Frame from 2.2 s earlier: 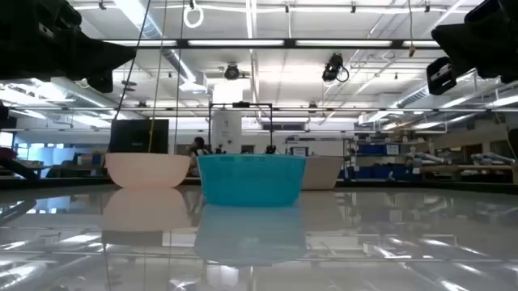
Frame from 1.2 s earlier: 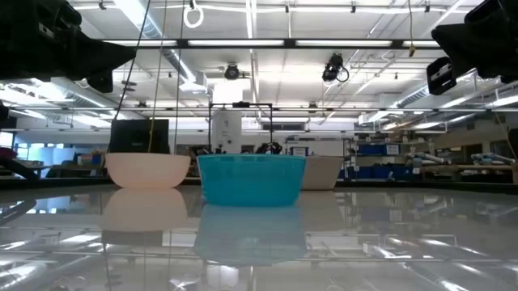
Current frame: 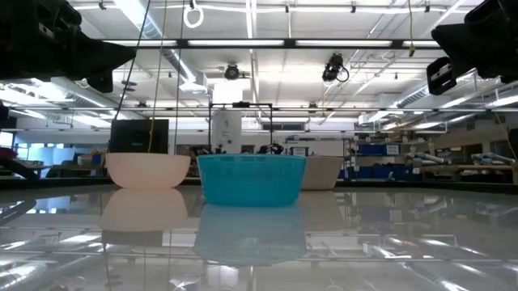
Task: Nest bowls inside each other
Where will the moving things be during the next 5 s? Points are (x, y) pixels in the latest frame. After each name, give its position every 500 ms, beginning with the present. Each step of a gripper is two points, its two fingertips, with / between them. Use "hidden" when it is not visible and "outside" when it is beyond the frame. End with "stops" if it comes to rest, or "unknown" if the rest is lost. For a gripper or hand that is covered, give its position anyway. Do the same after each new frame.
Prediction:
beige bowl: (308, 173) (308, 173) (308, 173) (308, 173) (308, 173) (308, 173) (308, 173) (309, 173) (280, 145) (217, 114) (167, 122)
robot's left gripper: (133, 54)/(132, 53) (140, 63)/(139, 62) (141, 62)/(141, 60) (140, 52)/(140, 50) (146, 54)/(146, 53) (147, 66)/(148, 63) (145, 85)/(152, 76) (147, 92)/(155, 85) (148, 91)/(156, 84) (147, 78)/(154, 70) (146, 78)/(153, 70)
robot's right gripper: (435, 33)/(432, 36) (447, 27)/(442, 31) (438, 35)/(434, 36) (402, 62)/(402, 65) (379, 34)/(378, 37) (325, 93)/(327, 96) (331, 143)/(344, 148) (330, 181)/(344, 184) (313, 163)/(314, 163) (239, 125)/(239, 126) (184, 134)/(185, 135)

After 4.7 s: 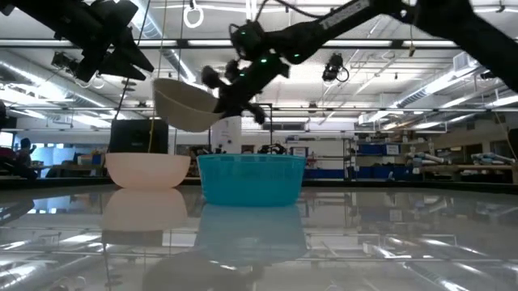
beige bowl: (189, 105) (152, 133) (152, 156) (152, 166) stops
teal translucent bowl: (251, 179) (251, 179) (251, 179) (251, 179) (251, 179) (251, 179) (247, 173) (226, 141) (206, 109) (180, 96) (164, 128)
robot's left gripper: (146, 78)/(153, 70) (144, 80)/(152, 73) (143, 83)/(150, 75) (101, 105)/(101, 91) (69, 106)/(59, 91) (30, 120)/(8, 104) (13, 123)/(5, 104) outside outside (40, 123)/(41, 107) (49, 124)/(53, 109)
robot's right gripper: (209, 119)/(210, 120) (180, 144)/(182, 146) (177, 139)/(189, 147) (222, 92)/(235, 98) (280, 83)/(293, 92) (310, 94)/(322, 103) (280, 137)/(295, 146) (262, 178)/(277, 188) (239, 167)/(240, 168) (190, 109)/(191, 110) (179, 144)/(180, 144)

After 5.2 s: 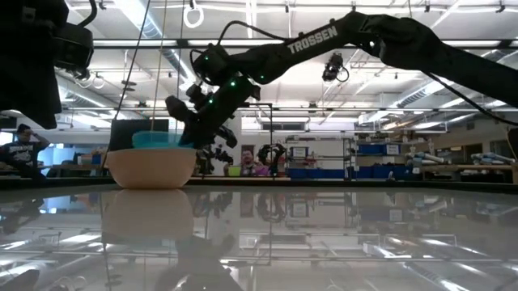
robot's left gripper: (51, 125)/(54, 111) (36, 124)/(40, 109) outside outside outside outside outside (62, 82)/(62, 82) (72, 72)/(72, 72) (77, 62)/(77, 62) (46, 69)/(46, 69)
robot's right gripper: (177, 147)/(180, 149) (175, 130)/(188, 137) (187, 90)/(197, 99) (170, 77)/(182, 90) (133, 108)/(152, 122) (119, 82)/(139, 101) (171, 31)/(185, 47) (153, 5)/(167, 24) (153, 53)/(167, 70) (139, 57)/(154, 77) (115, 131)/(141, 148)

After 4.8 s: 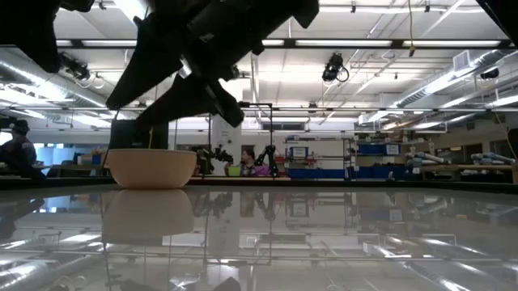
orange patterned bowl: hidden hidden hidden hidden hidden (26, 157) (55, 156) (85, 138) (115, 120) (148, 114) (162, 124)
robot's left gripper: (54, 70)/(54, 70) (24, 66)/(24, 65) outside outside outside outside outside outside outside (51, 61)/(54, 55) (112, 92)/(116, 92)
robot's right gripper: (113, 107)/(137, 127) (119, 154)/(146, 167) (77, 125)/(122, 155) (13, 67)/(72, 120) (11, 65)/(71, 118) (78, 139)/(125, 168) (95, 150)/(124, 168) (128, 168)/(131, 170) (156, 127)/(159, 128) (175, 116)/(177, 117) (173, 129)/(174, 130)

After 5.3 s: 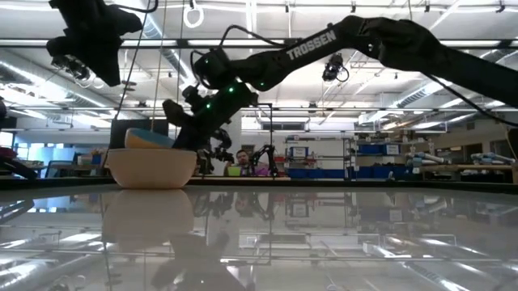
orange patterned bowl: (154, 145) (154, 152) (155, 158) stops
red bowl: hidden hidden hidden hidden hidden (457, 129) (393, 134) (287, 142) (181, 150) (159, 154) (158, 155)
robot's left gripper: (115, 87)/(119, 86) (118, 85)/(122, 84) (125, 83)/(128, 81) (161, 85)/(164, 79) (152, 103)/(155, 97) (146, 104)/(149, 98) (140, 81)/(142, 77) (120, 61)/(123, 58) (116, 65)/(119, 62) (128, 57)/(131, 54) (179, 33)/(179, 31)
robot's right gripper: (173, 148)/(174, 148) (167, 134)/(179, 140) (224, 112)/(236, 118) (382, 100)/(378, 115) outside outside (260, 121)/(261, 122) (162, 116)/(165, 118) (178, 141)/(185, 143) (195, 94)/(209, 100) (252, 28)/(256, 43)

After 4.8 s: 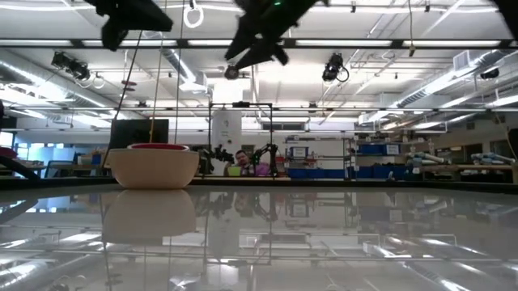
robot's left gripper: (169, 31)/(170, 27) (181, 45)/(180, 45) (159, 25)/(159, 25) (150, 45)/(150, 45) (123, 62)/(123, 62) (132, 75)/(132, 75) stops
robot's right gripper: (224, 59)/(234, 68) (310, 11)/(306, 23) outside (401, 2)/(400, 2) (415, 24)/(415, 24) (422, 25)/(422, 25) stops

